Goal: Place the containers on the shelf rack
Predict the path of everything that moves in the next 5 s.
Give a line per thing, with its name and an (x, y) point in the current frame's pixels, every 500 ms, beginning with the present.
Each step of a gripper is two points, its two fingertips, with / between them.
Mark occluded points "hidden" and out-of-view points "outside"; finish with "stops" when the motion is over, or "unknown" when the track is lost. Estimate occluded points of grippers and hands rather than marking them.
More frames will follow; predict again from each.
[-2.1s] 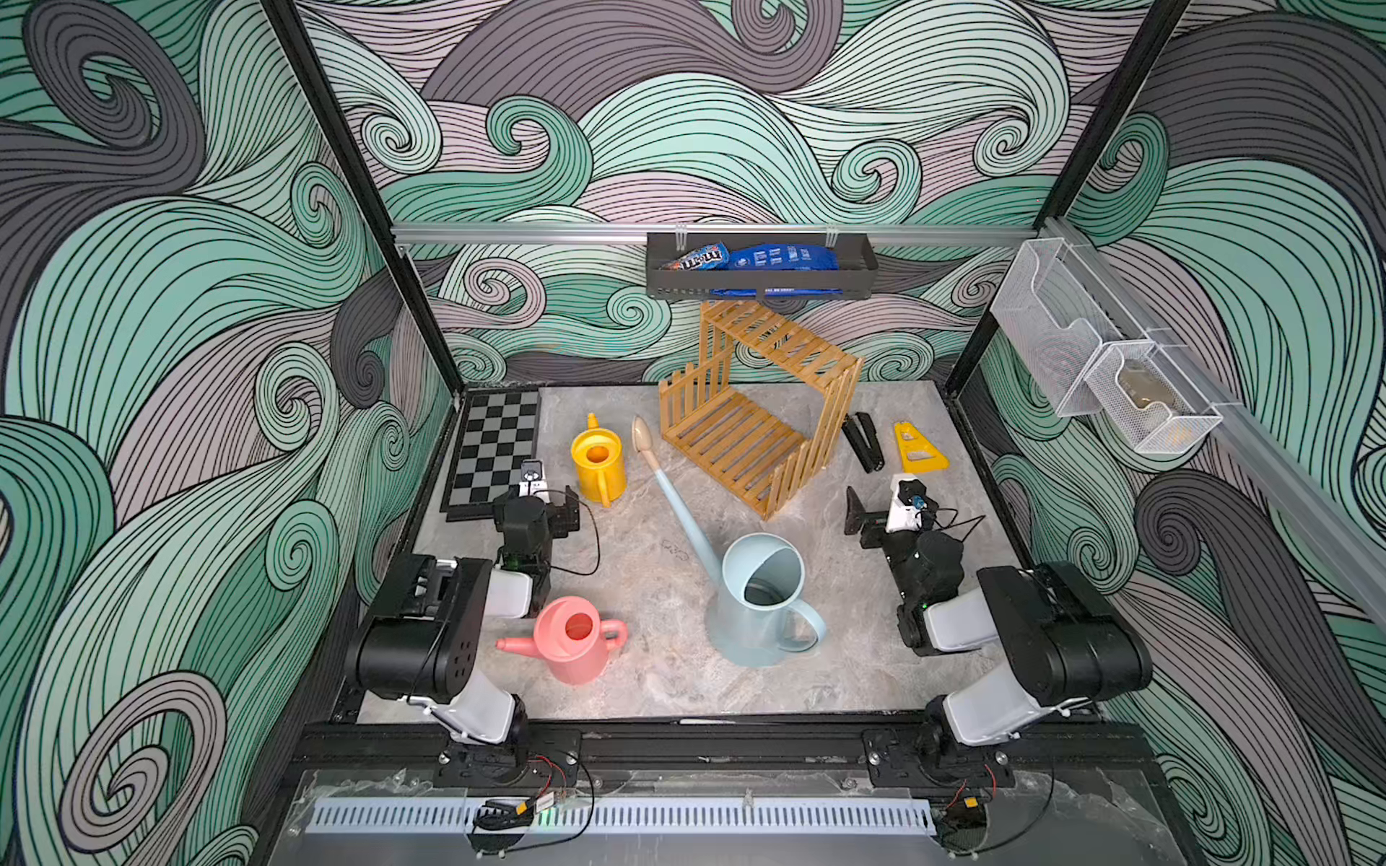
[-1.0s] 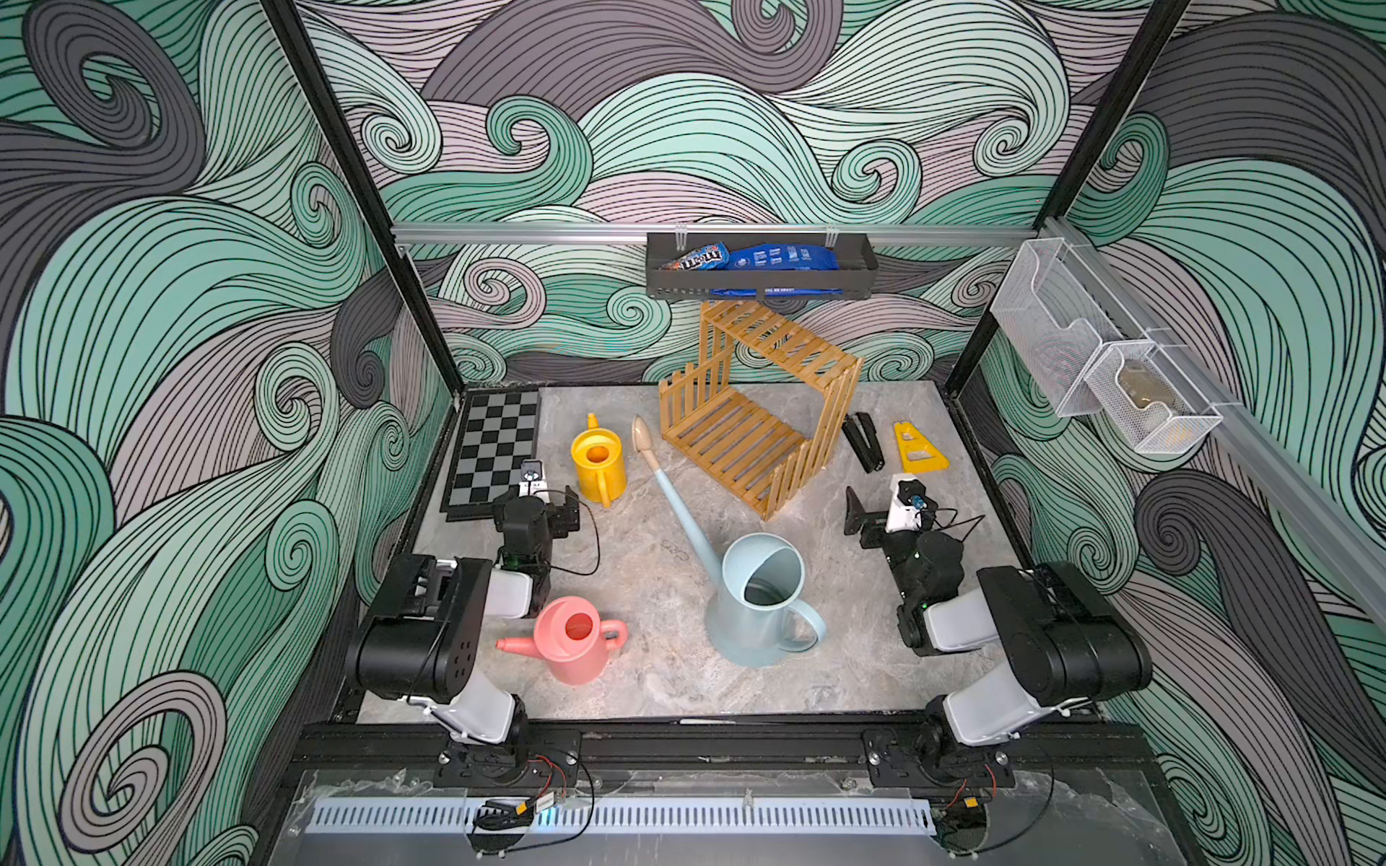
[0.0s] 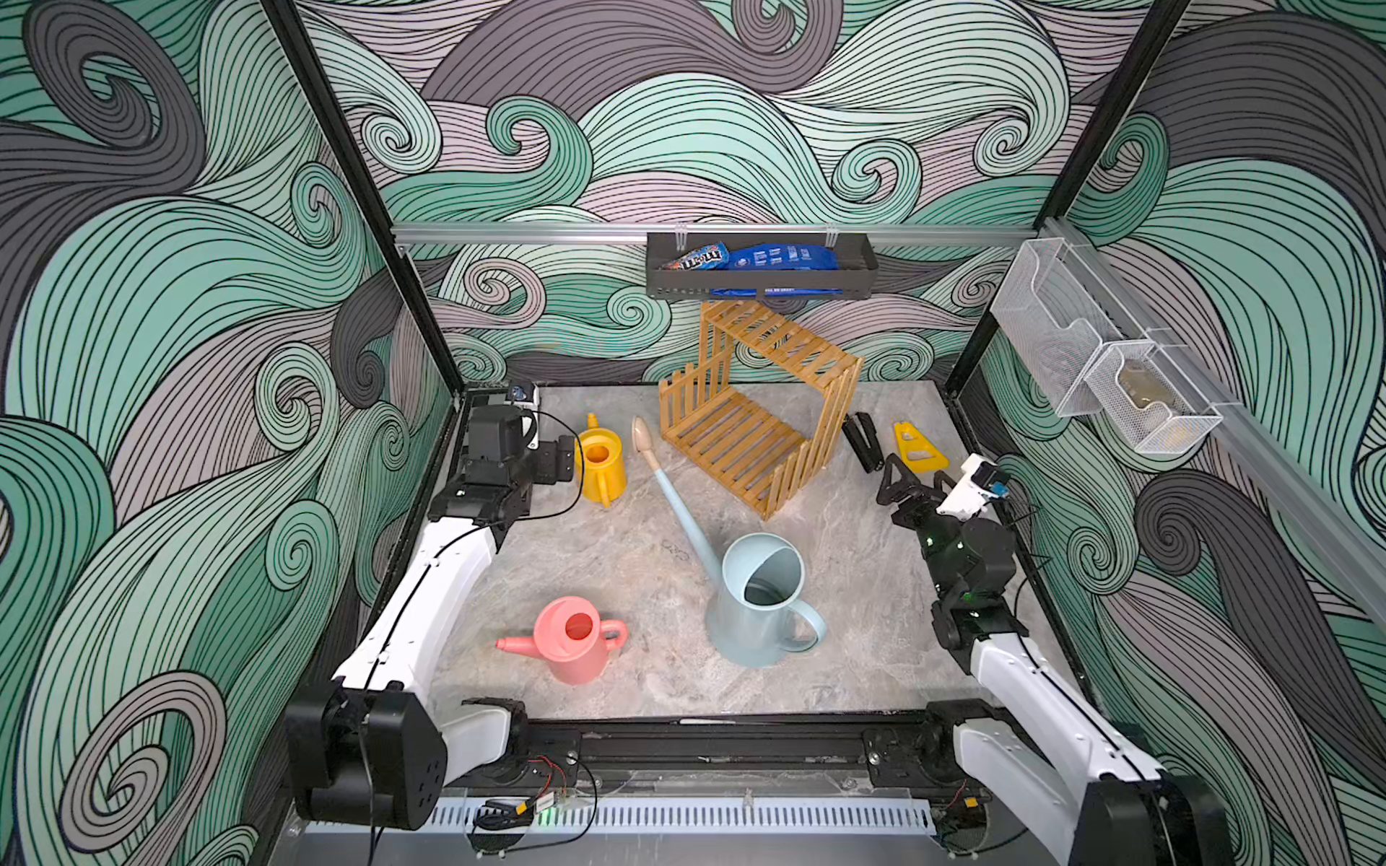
wooden shelf rack: (758, 409) (758, 409) (758, 409) (758, 409) (760, 409) (762, 413) (739, 430) stops
robot's left gripper: (508, 438)/(567, 442) (503, 493)/(562, 494) stops
robot's right gripper: (889, 457)/(933, 473) (817, 443)/(857, 460) (764, 449)/(809, 468) (753, 452)/(794, 467) (778, 468)/(806, 477) (794, 472)/(812, 475) (815, 477)/(823, 478) (816, 483)/(823, 483) (812, 484)/(818, 485) (811, 484)/(818, 485) (800, 478)/(820, 481)

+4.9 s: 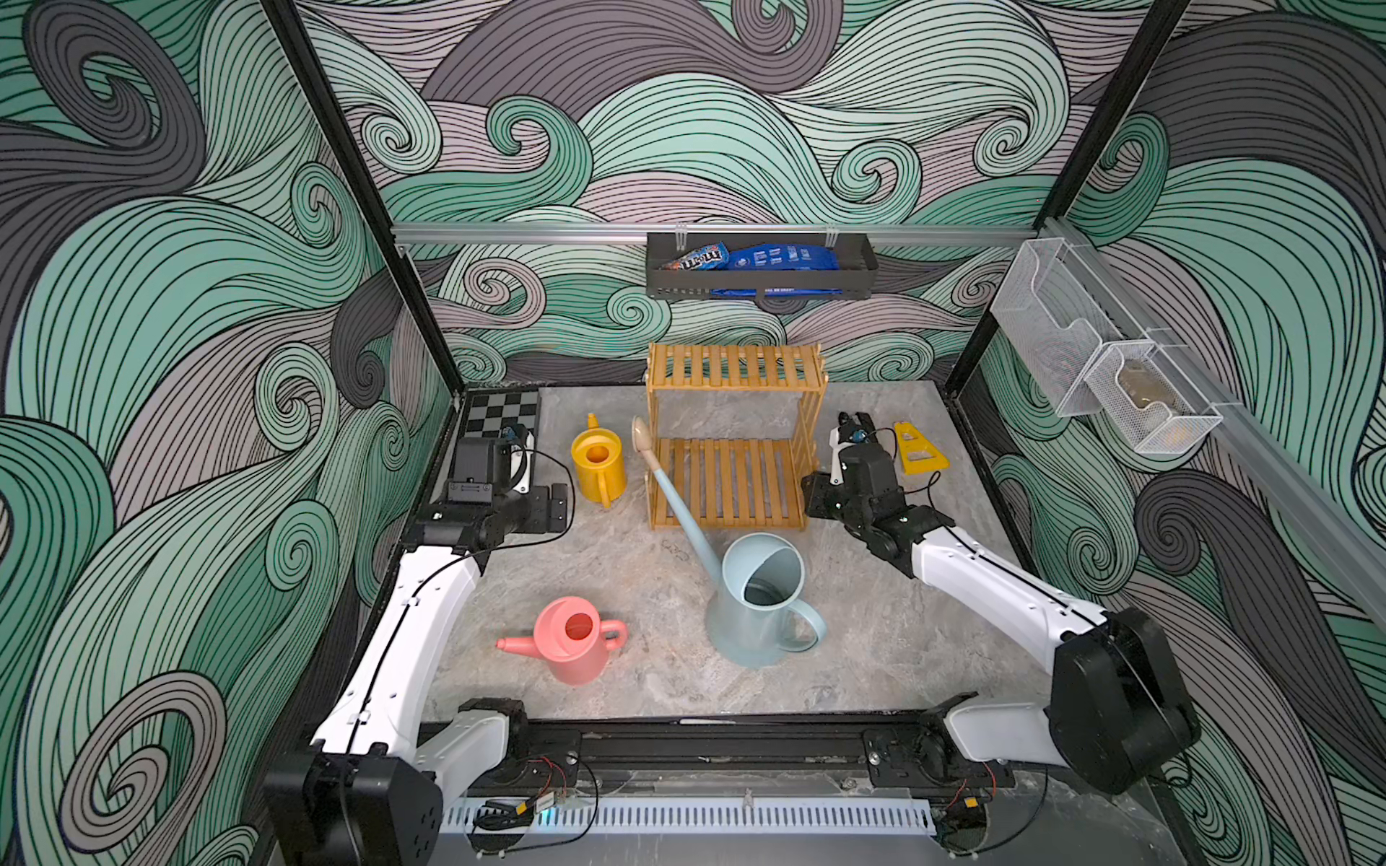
robot's left gripper: (505, 499)/(564, 500) (507, 499)/(566, 501) (514, 498)/(571, 502) (522, 498)/(578, 504) (522, 499)/(578, 504) (522, 499)/(578, 504) (518, 496)/(575, 501) (505, 498)/(562, 501) (496, 496)/(554, 497) (465, 483)/(527, 475) (465, 483)/(525, 471)
robot's right gripper: (802, 482)/(819, 484) (803, 465)/(844, 466) (812, 499)/(862, 487) (806, 561)/(843, 536) (800, 625)/(832, 598) (779, 659)/(809, 633) (781, 637)/(814, 613) (778, 626)/(796, 611) (780, 623)/(790, 614) (798, 620)/(808, 612) (823, 620)/(835, 613)

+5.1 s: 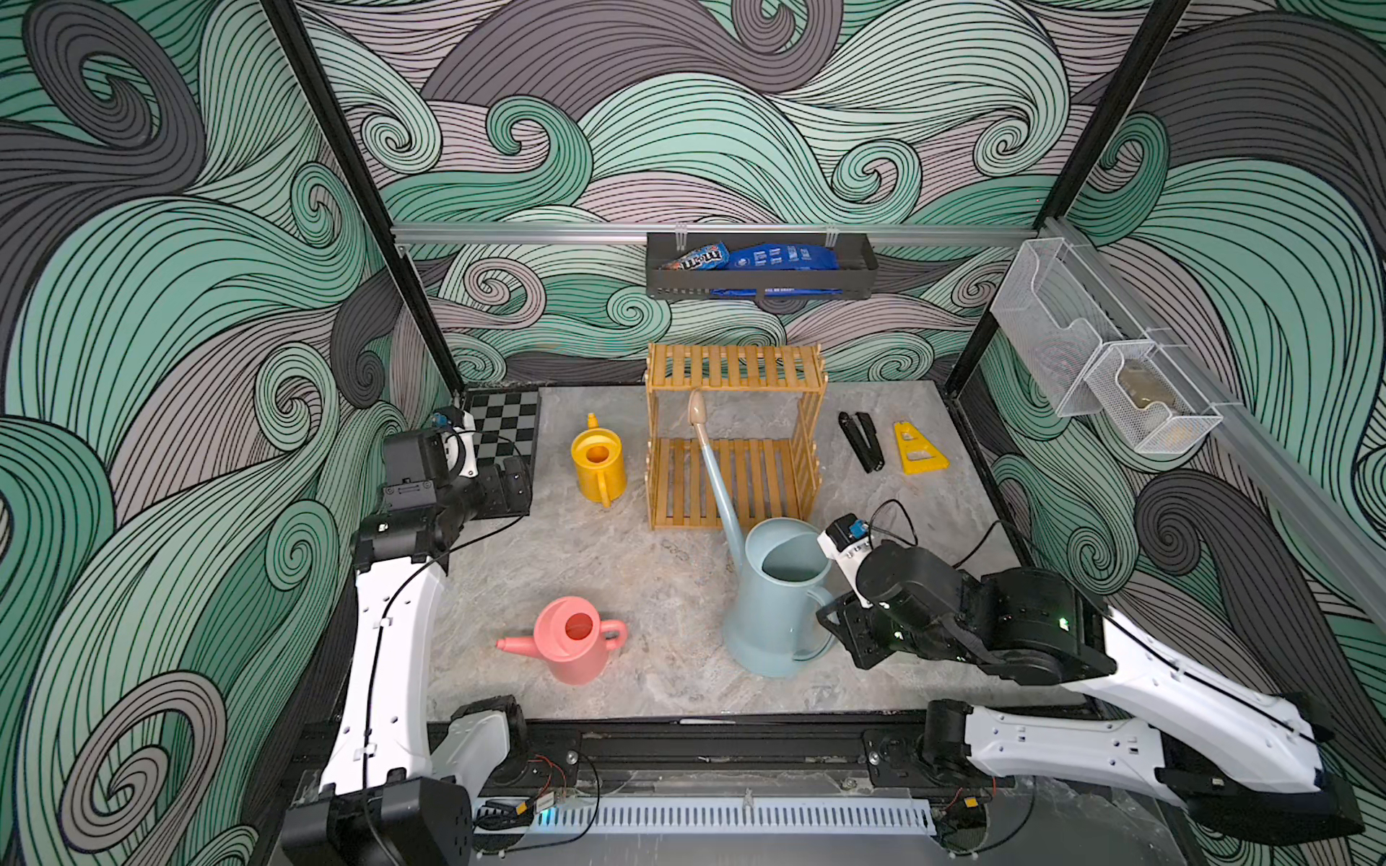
large blue watering can: (771, 582) (793, 569) (762, 530) (751, 491) (738, 463) (735, 458) stops
robot's left gripper: (468, 483)/(527, 471) (482, 482)/(537, 469) (497, 481)/(550, 471) (529, 479)/(577, 480) (548, 483)/(594, 490) (553, 484)/(598, 493) (560, 486)/(606, 496) (562, 488)/(607, 499) (560, 488)/(607, 499) (560, 488)/(606, 499) (548, 487)/(597, 500)
robot's right gripper: (821, 617)/(832, 610) (827, 591)/(840, 587) (793, 544)/(806, 542) (779, 509)/(791, 508) (764, 478)/(776, 477) (750, 479)/(762, 478) (739, 476)/(752, 476) (712, 472)/(744, 471) (721, 482)/(747, 482) stops

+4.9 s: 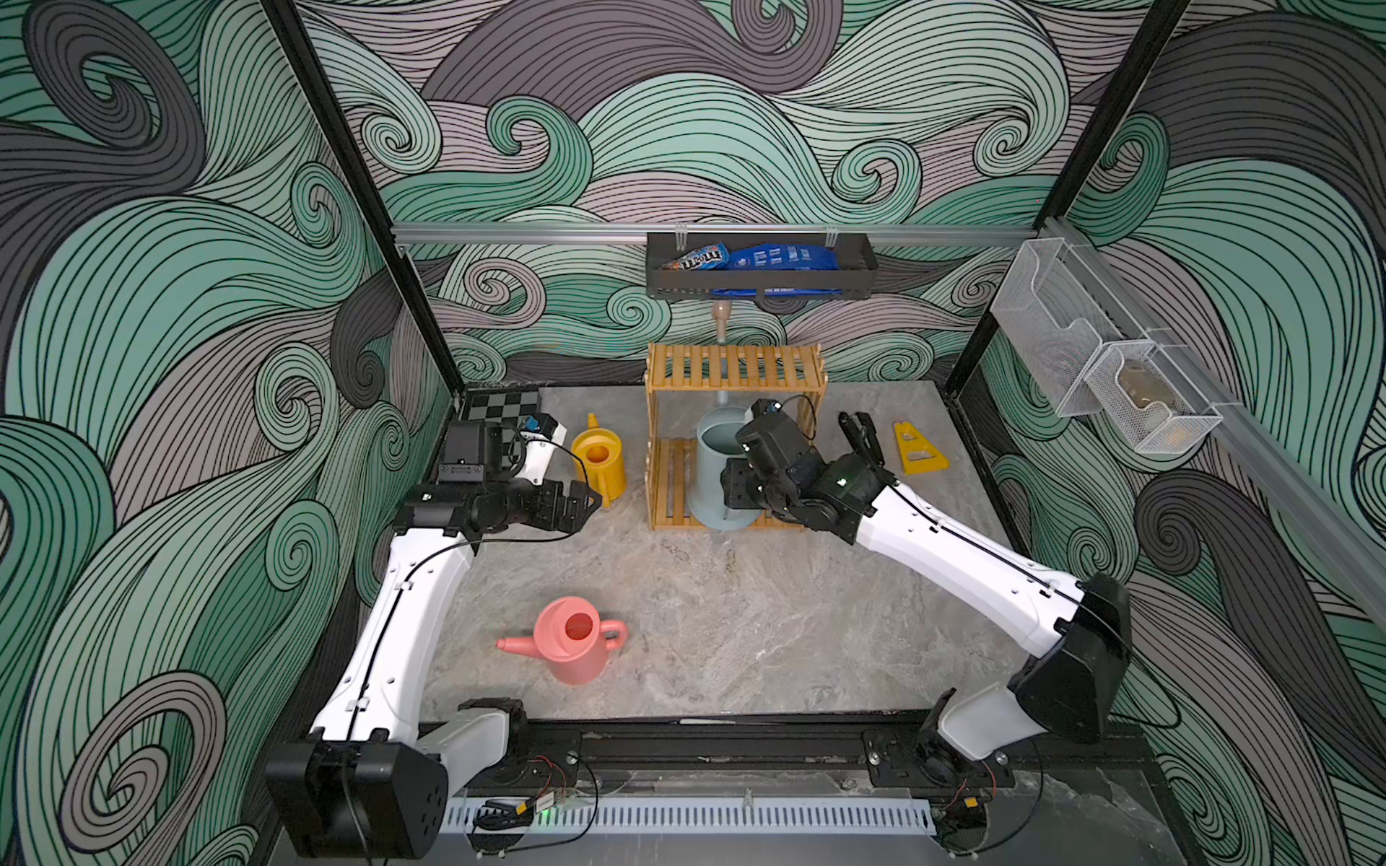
pink watering can: (570, 639) (570, 639) (570, 639) (570, 639) (577, 635) (605, 619) (627, 606) stops
robot's left gripper: (551, 489)/(600, 501) (556, 523)/(592, 564) (543, 588)/(563, 650) (530, 613)/(539, 678) (548, 601)/(556, 663) (580, 586)/(581, 639) (612, 569)/(608, 625) (600, 560)/(604, 623) (572, 525)/(606, 575) (545, 502)/(597, 530) (543, 499)/(597, 523)
robot's right gripper: (724, 476)/(751, 477) (773, 478)/(826, 473) (806, 488)/(861, 477) (804, 497)/(858, 480) (804, 512)/(856, 490) (805, 522)/(856, 497) (804, 534)/(852, 505) (776, 576)/(808, 527) (740, 617)/(752, 555) (713, 625)/(716, 568) (688, 623)/(688, 573)

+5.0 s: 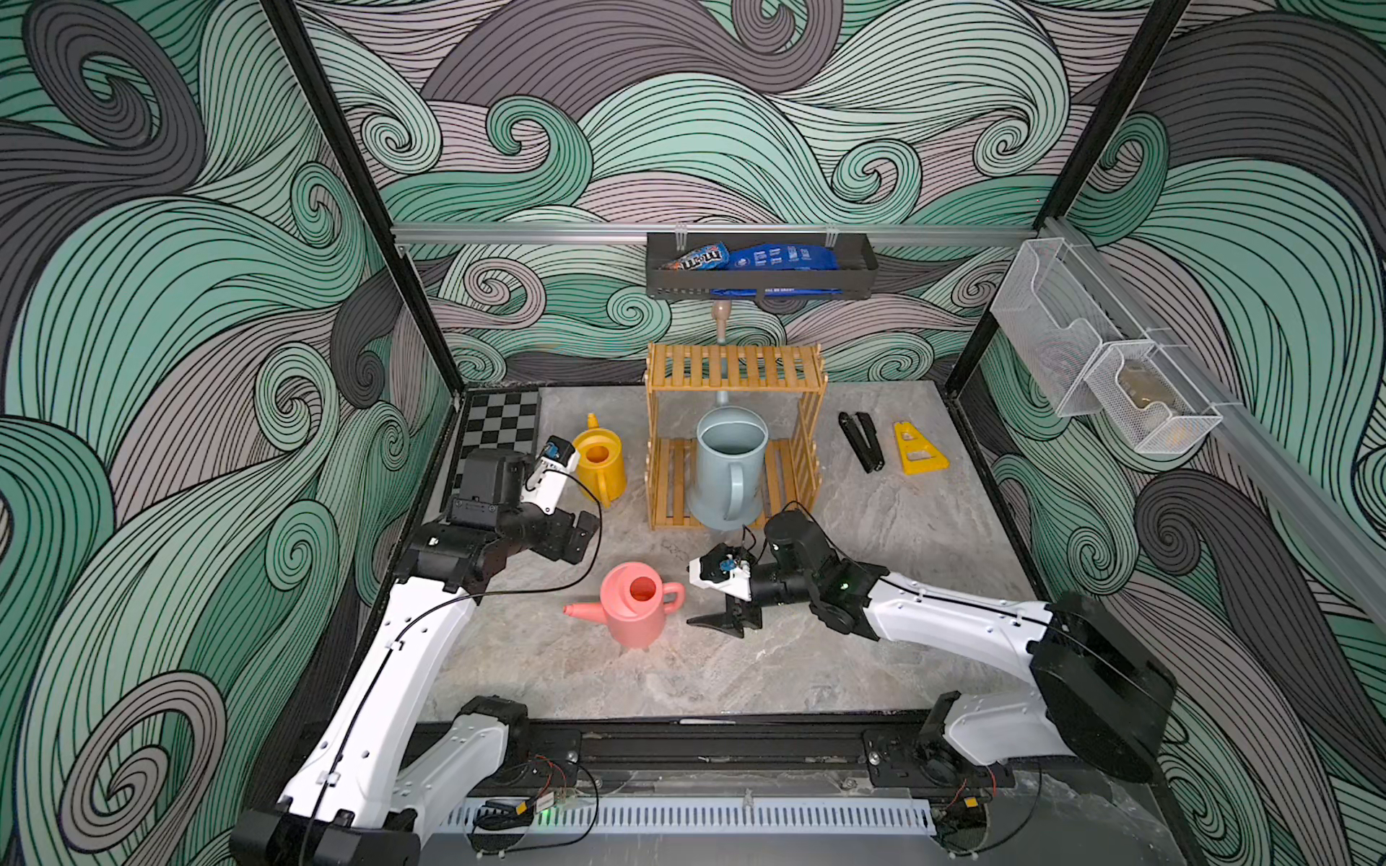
pink watering can: (630, 604) (630, 604) (624, 613) (634, 612) (660, 592) (698, 552) (733, 485) (770, 415) (796, 360) (797, 343) (791, 338)
robot's right gripper: (688, 623)/(688, 573) (665, 615)/(663, 577) (660, 618)/(658, 602) (669, 615)/(669, 604) (699, 616)/(700, 604) (734, 574)/(737, 563) (762, 515)/(770, 506) (789, 445)/(800, 440) (809, 388)/(821, 387) (809, 368)/(821, 367) (799, 361)/(811, 360)

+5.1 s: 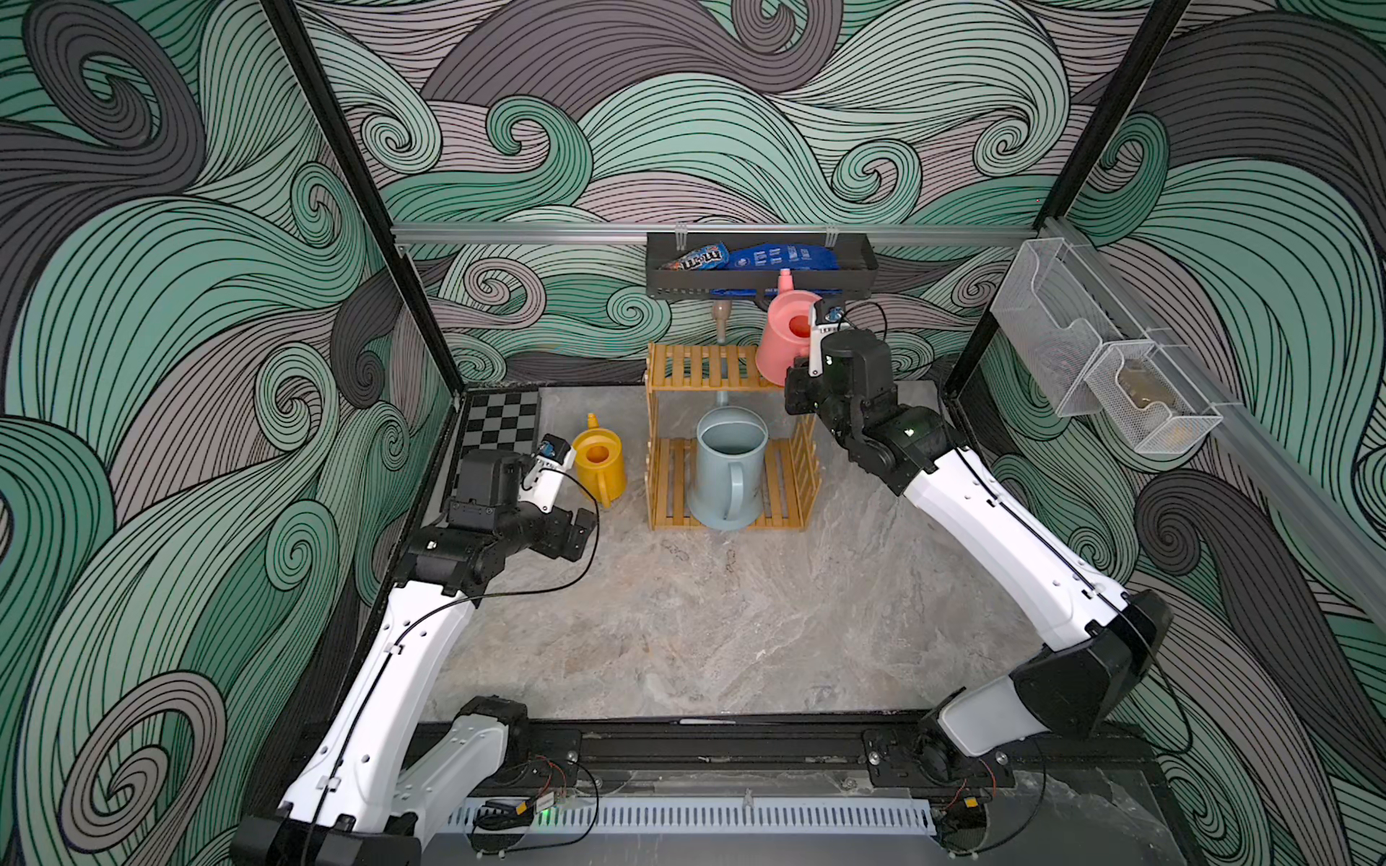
robot's left gripper: (541, 497)/(595, 519) (541, 498)/(595, 520) (541, 498)/(595, 520) (542, 498)/(596, 520) (541, 498)/(596, 520) (540, 498)/(594, 519) (540, 473)/(595, 492) (563, 443)/(614, 459) (578, 421)/(623, 430) (586, 423)/(618, 425) (585, 451)/(615, 450)
robot's right gripper: (798, 361)/(810, 360) (790, 360)/(805, 359) (780, 356)/(808, 354) (778, 358)/(804, 357) (772, 362)/(797, 361) (772, 363)/(798, 362) (823, 388)/(871, 386) (842, 440)/(904, 433) (849, 492)/(910, 482) (854, 508)/(915, 498) (854, 514)/(914, 503)

